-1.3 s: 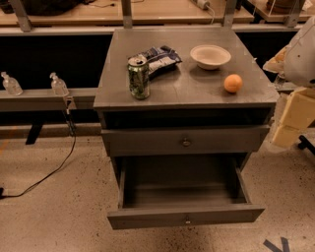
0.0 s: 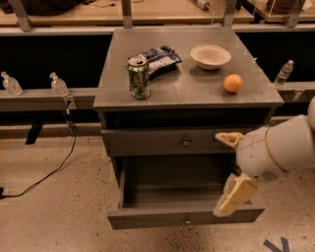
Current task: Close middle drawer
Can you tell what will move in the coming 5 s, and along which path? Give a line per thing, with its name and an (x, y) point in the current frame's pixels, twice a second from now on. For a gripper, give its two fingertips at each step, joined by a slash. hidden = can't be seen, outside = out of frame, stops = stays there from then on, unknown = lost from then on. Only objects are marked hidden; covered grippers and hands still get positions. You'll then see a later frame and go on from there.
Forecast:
robot gripper: (216, 136)/(217, 213) (209, 148)/(208, 220) (203, 160)/(200, 228) (198, 175)/(193, 237) (196, 186)/(192, 240) (197, 197)/(194, 236) (201, 214)/(200, 230) (204, 222)/(204, 225) (204, 220)/(204, 223) (202, 220)/(202, 223) (200, 218)/(200, 221)

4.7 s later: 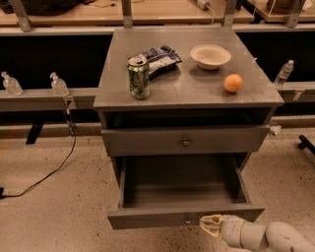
grey drawer with metal knob: (183, 190) (183, 188) (183, 186) (182, 182) (182, 179) (180, 174) (180, 171) (180, 167) (180, 165) (179, 160) (178, 157)
robot gripper: (200, 220)/(200, 223) (200, 217)/(200, 220) (200, 215)/(199, 218) (202, 211)/(201, 213) (201, 207)/(201, 210) (200, 200)/(199, 202) (200, 196)/(200, 198) (201, 189)/(201, 192) (199, 187)/(199, 189) (197, 181)/(196, 183) (196, 176)/(196, 178)

